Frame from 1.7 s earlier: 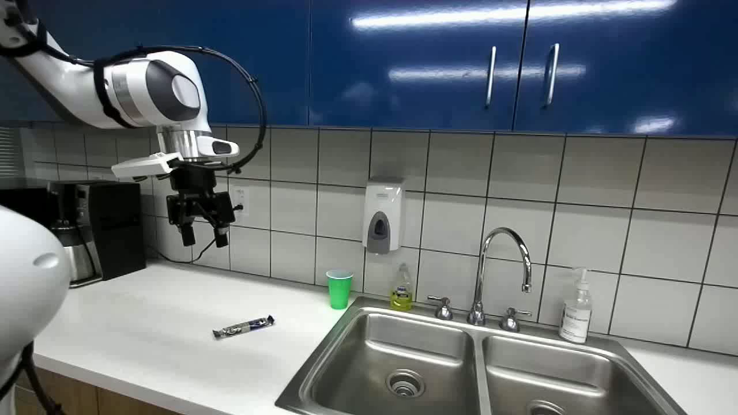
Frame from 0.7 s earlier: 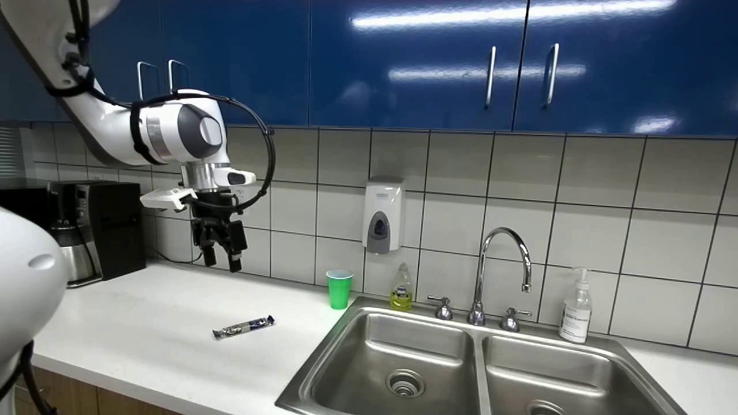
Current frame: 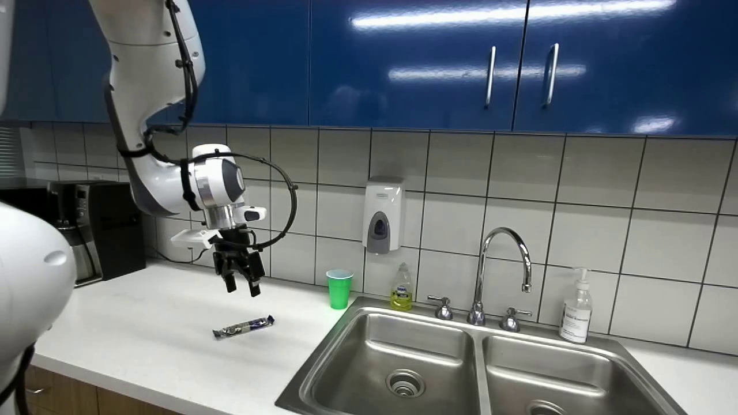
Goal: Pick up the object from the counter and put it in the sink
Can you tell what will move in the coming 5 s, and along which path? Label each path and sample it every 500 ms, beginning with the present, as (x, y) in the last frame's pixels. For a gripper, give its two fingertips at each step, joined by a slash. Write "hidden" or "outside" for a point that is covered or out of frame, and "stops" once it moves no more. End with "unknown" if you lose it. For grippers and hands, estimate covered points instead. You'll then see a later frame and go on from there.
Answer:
gripper: (256, 295)/(232, 292) (260, 313)/(237, 310) (262, 315)/(239, 313) (259, 316)/(238, 313) (247, 322)/(232, 316) (252, 328)/(239, 320) (255, 325)/(243, 317) (255, 328)/(242, 320) (254, 330)/(244, 323) stops

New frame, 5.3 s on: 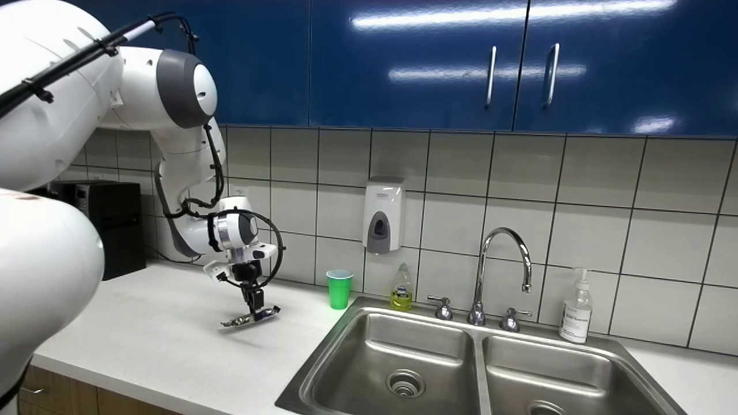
wrapped snack bar: (250, 317) (250, 308) (250, 299) (253, 300) (255, 303) (267, 309) (296, 325) (331, 341) (357, 348) (369, 363) (376, 385)
gripper: (259, 319)/(255, 317) (261, 305)/(256, 302) (260, 297)/(252, 297) (257, 296)/(247, 297) (263, 301)/(252, 303) (277, 305)/(266, 306) (305, 321)/(293, 321) (346, 339)/(334, 338) (371, 341)/(359, 340) (383, 361)/(371, 359) (386, 384)/(375, 383)

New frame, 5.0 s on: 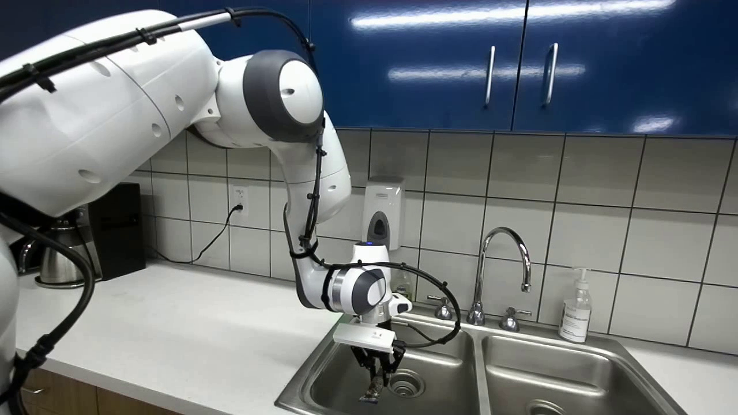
wrapped snack bar: (376, 385) (380, 397) stops
gripper: (386, 384)/(375, 383) (390, 395)/(379, 393) (391, 400)/(380, 398) (391, 402)/(379, 400) (399, 392)/(369, 388) (401, 365)/(371, 363) (396, 341)/(365, 340) (370, 317)/(337, 319) (322, 304)/(289, 307) (277, 308)/(241, 310) (252, 311)/(212, 316)

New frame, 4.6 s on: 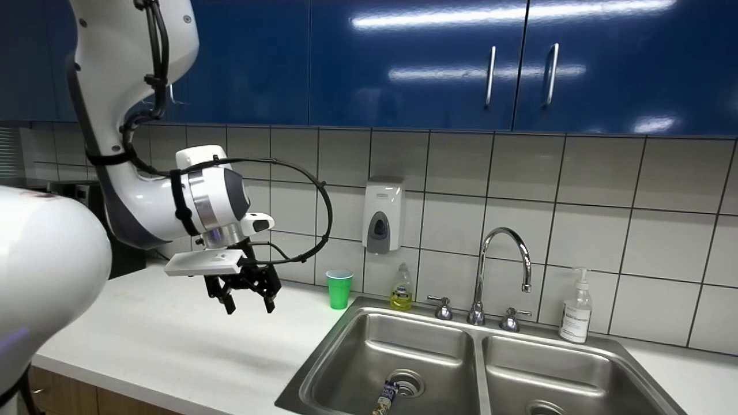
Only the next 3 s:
gripper: (270, 309)/(233, 312) (251, 311)/(211, 316) stops

